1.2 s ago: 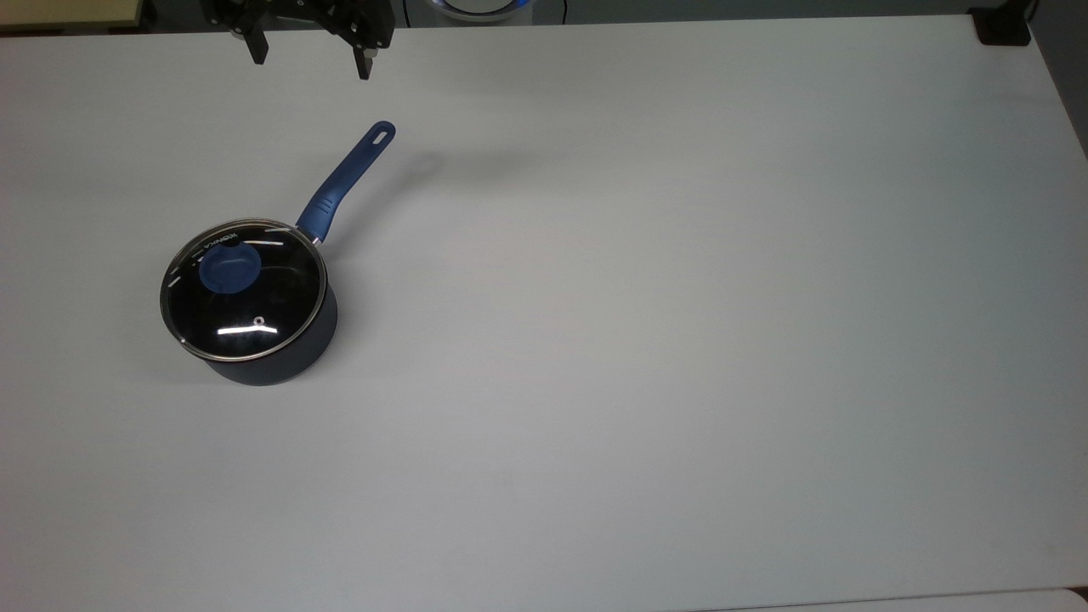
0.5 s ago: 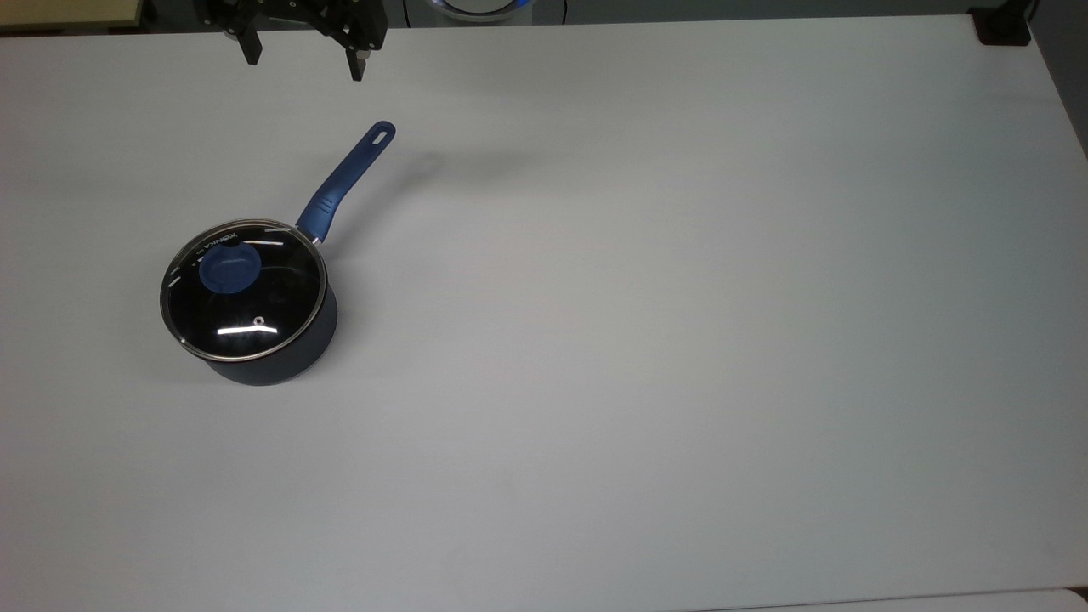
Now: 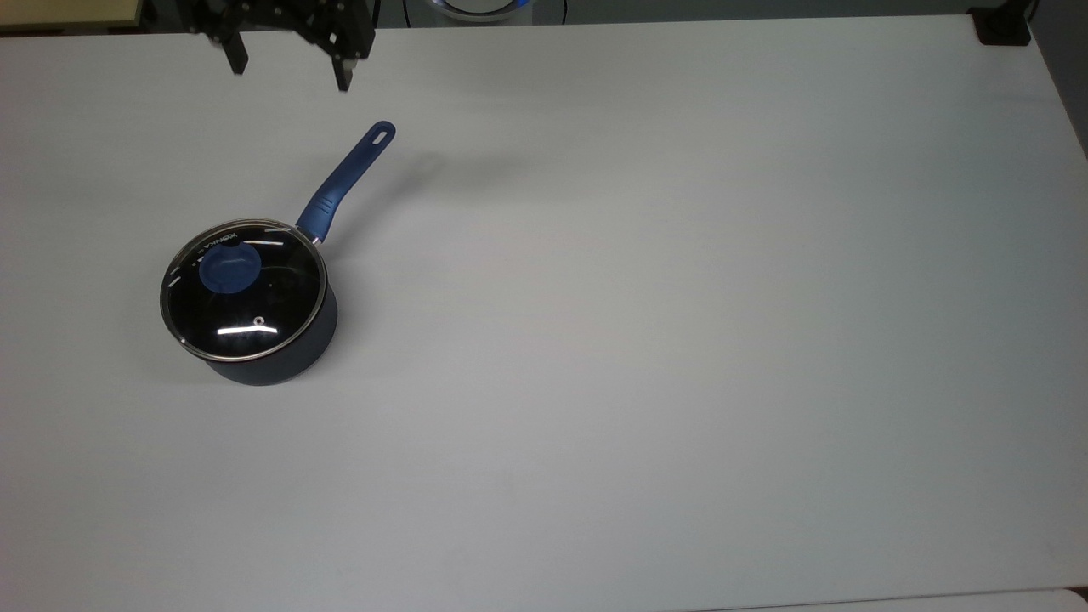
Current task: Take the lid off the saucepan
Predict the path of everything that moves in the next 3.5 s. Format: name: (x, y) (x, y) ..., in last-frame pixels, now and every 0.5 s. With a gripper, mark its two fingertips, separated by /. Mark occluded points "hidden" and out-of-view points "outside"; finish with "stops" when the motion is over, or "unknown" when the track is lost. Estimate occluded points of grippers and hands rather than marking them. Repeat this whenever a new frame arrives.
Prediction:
glass lid with blue knob: (243, 289) (243, 289) (243, 289) (238, 287) (173, 234) (134, 187) (130, 188) (143, 202)
gripper: (245, 71)/(339, 88) (193, 197)/(280, 221) (193, 267)/(275, 281) (201, 278)/(256, 287) (137, 224)/(189, 230) (100, 178)/(146, 182) (97, 179)/(142, 185) (107, 188)/(160, 194)

